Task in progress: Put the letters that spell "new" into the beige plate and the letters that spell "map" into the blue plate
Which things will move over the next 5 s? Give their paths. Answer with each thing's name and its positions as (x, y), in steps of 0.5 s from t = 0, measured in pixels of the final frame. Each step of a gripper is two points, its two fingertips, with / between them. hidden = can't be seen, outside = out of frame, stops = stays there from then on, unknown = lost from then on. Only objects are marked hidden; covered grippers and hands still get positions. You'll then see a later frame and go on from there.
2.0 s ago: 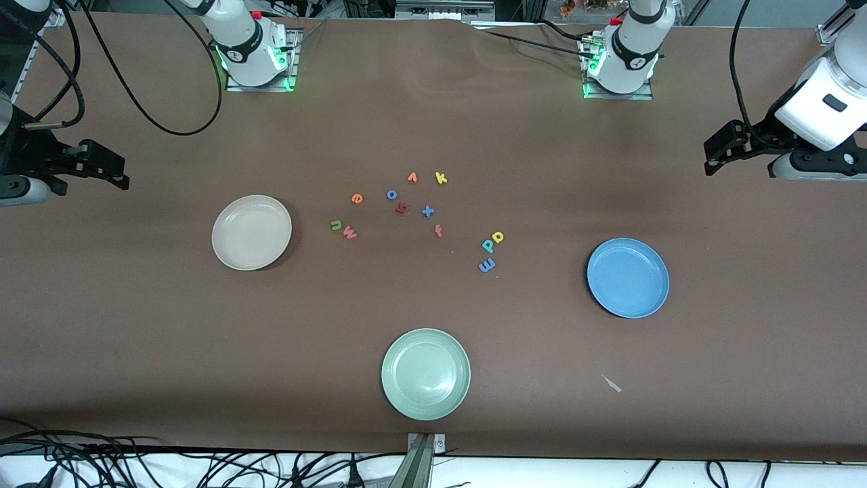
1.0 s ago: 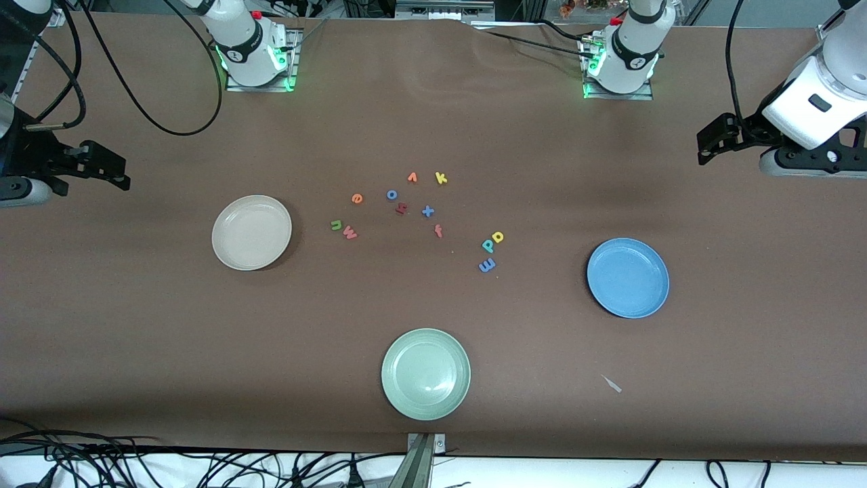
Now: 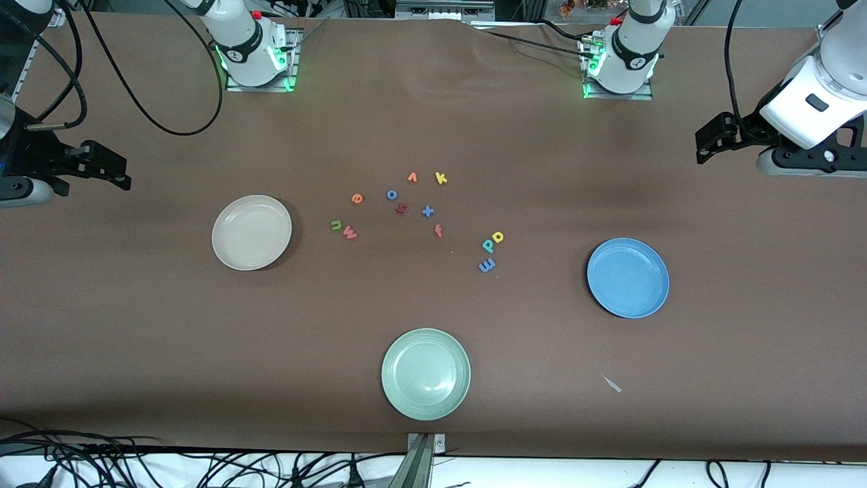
robot's left gripper: (700, 158)/(757, 160) (695, 156)/(752, 159) (695, 155)/(752, 158) (694, 153)/(750, 156) (694, 152)/(749, 155) (693, 152)/(748, 155) (691, 150)/(747, 154) (691, 150)/(747, 153) (688, 150)/(744, 154) stops

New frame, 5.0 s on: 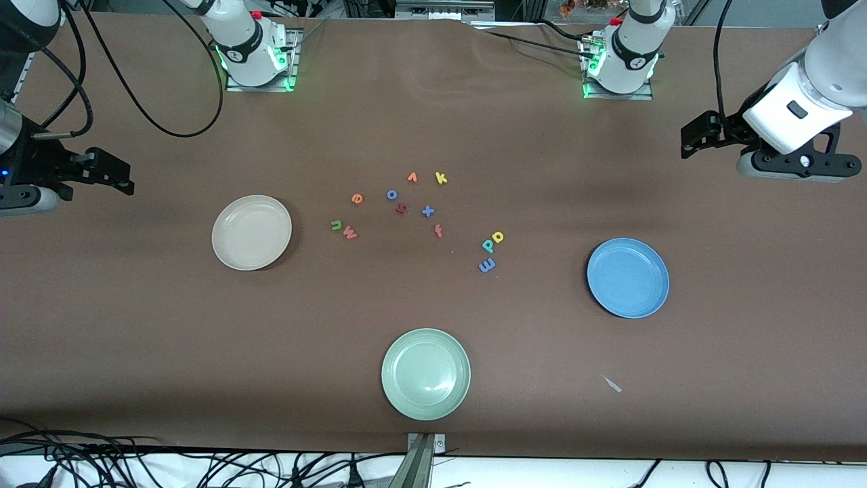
robot's left gripper: (684, 152)/(739, 157) (682, 152)/(737, 157) (683, 153)/(737, 157) (683, 153)/(738, 157) (683, 153)/(738, 157) (677, 152)/(731, 158) (671, 158)/(725, 164) (649, 197)/(697, 202) (637, 210)/(684, 217) (622, 214)/(668, 224) (538, 233)/(578, 250)
robot's right gripper: (74, 195)/(130, 190) (75, 195)/(130, 190) (75, 195)/(131, 190) (76, 195)/(132, 189) (73, 195)/(130, 190) (72, 196)/(130, 191) (89, 219)/(144, 214) (133, 220)/(184, 211) (210, 234)/(257, 226) (276, 237)/(317, 230) (310, 210)/(346, 204)

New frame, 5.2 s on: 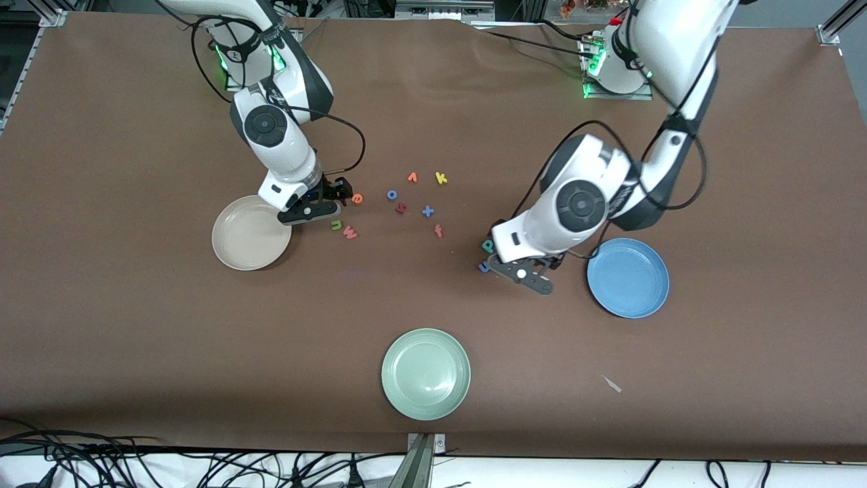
green letter n: (336, 225) hidden hidden hidden hidden hidden hidden hidden (266, 232) stops
blue letter m: (486, 266) hidden hidden hidden hidden hidden hidden hidden (616, 286) stops
robot's left gripper: (500, 241)/(536, 260) (474, 247)/(504, 268) (475, 252)/(502, 272) (478, 260)/(493, 272) (489, 266)/(497, 273) (570, 270)/(577, 279) (620, 273)/(629, 287) (568, 253)/(595, 282) (522, 239)/(553, 260) (511, 241)/(542, 262) (511, 243)/(542, 263)
robot's right gripper: (308, 210)/(343, 204) (314, 222)/(347, 213) (314, 230)/(345, 222) (318, 232)/(344, 226) (326, 232)/(338, 229) (295, 236)/(305, 233) (248, 231)/(259, 227) (258, 229)/(283, 222) (330, 232)/(354, 228) (339, 237)/(363, 232) (337, 238)/(362, 232)

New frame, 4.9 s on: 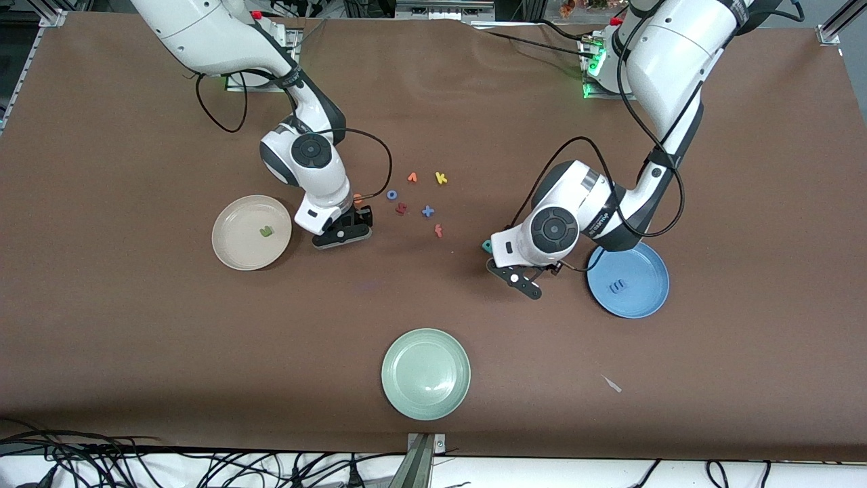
teal letter p: (488, 245) hidden hidden hidden hidden hidden hidden hidden hidden hidden (596, 282)
robot's left gripper: (511, 243)/(542, 263) (507, 243)/(538, 263) (480, 240)/(509, 260) (479, 236)/(506, 254) (480, 239)/(499, 252) (481, 242)/(495, 252) (486, 247)/(497, 255) (567, 268)/(578, 277) (603, 267)/(618, 283) (543, 245)/(574, 267) (491, 228)/(523, 243)
robot's right gripper: (337, 240)/(361, 234) (338, 237)/(361, 231) (341, 238)/(351, 235) (267, 247)/(278, 244) (243, 229)/(257, 224) (267, 221)/(293, 217) (324, 201)/(349, 200) (342, 201)/(366, 202) (349, 201)/(369, 200) (344, 212)/(354, 211) (253, 241)/(264, 238)

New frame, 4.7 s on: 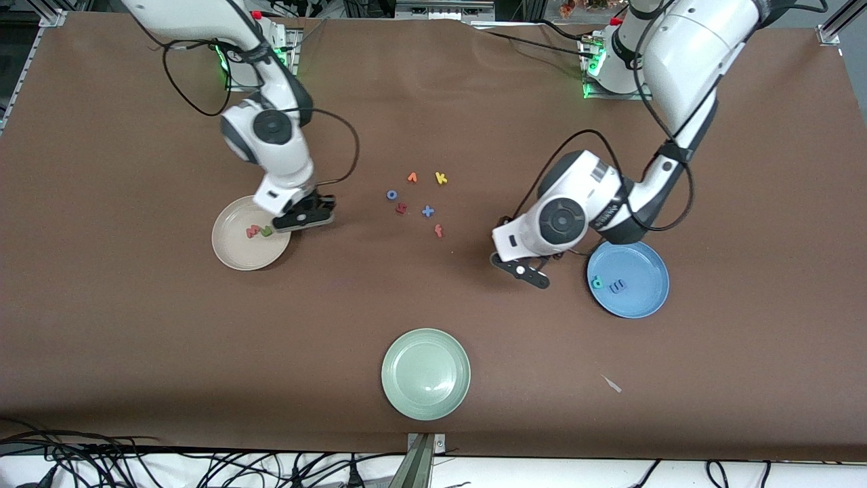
robot's left gripper: (510, 232)/(543, 249) (487, 228)/(517, 243) (488, 229)/(511, 241) (496, 234)/(504, 239) (539, 249)/(549, 254) (638, 267)/(651, 272) (653, 265)/(696, 279) (727, 207)/(789, 219) (720, 163)/(780, 172) stops
robot's right gripper: (309, 226)/(320, 224) (233, 239)/(246, 235) (223, 237)/(251, 229) (201, 226)/(243, 220) (158, 192)/(206, 184) (103, 167)/(156, 158) (94, 168)/(148, 160) (77, 169)/(134, 162) (77, 177)/(133, 169) stops

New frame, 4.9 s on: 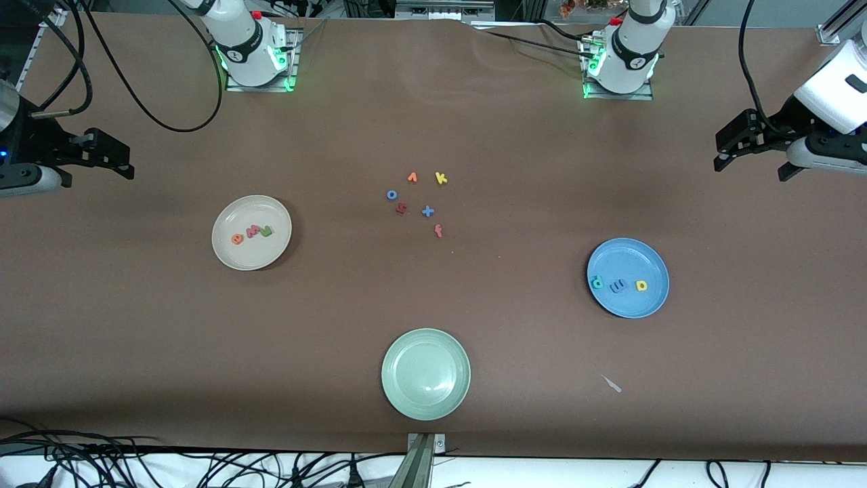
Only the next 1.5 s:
robot's right gripper: (73, 182)/(130, 174) (73, 182)/(130, 175) (94, 194)/(148, 187) (92, 197)/(146, 190)

